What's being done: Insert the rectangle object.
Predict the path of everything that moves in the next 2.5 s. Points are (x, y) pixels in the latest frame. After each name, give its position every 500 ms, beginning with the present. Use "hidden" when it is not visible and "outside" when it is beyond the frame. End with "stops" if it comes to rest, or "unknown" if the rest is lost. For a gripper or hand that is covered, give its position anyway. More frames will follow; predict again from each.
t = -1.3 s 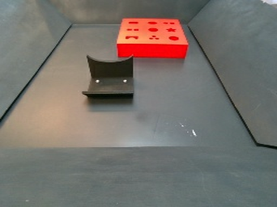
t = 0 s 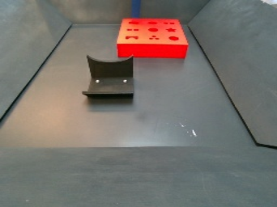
blue rectangular peg: (136, 3) (136, 8) (132, 8) (132, 9) (133, 10) (133, 11)

